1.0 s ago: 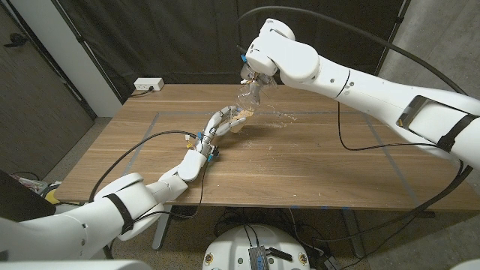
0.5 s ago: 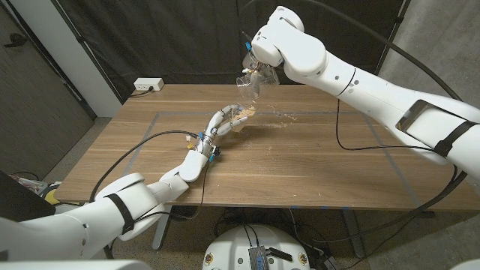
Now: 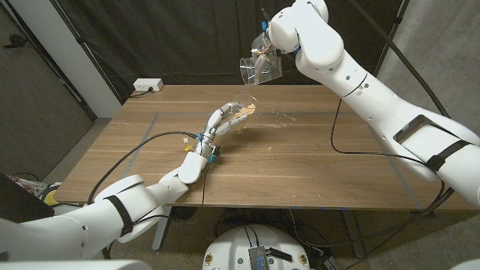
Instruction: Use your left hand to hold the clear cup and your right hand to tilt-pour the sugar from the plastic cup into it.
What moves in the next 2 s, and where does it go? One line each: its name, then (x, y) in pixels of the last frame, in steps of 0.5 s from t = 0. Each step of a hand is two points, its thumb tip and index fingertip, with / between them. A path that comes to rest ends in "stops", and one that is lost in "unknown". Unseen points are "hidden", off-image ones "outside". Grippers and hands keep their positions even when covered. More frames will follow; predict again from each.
clear plastic cup: (241, 112) (234, 104) (229, 97) (229, 93) (228, 88)
clear plastic cup: (260, 69) (277, 62) (289, 60) (292, 65) (287, 69)
left robot hand: (247, 116)/(236, 103) (240, 109)/(232, 97) (235, 103)/(229, 92) (235, 99)/(229, 88) (234, 93)/(228, 84)
right robot hand: (257, 80)/(255, 69) (272, 68)/(272, 58) (283, 62)/(284, 54) (285, 66)/(288, 58) (280, 69)/(284, 63)

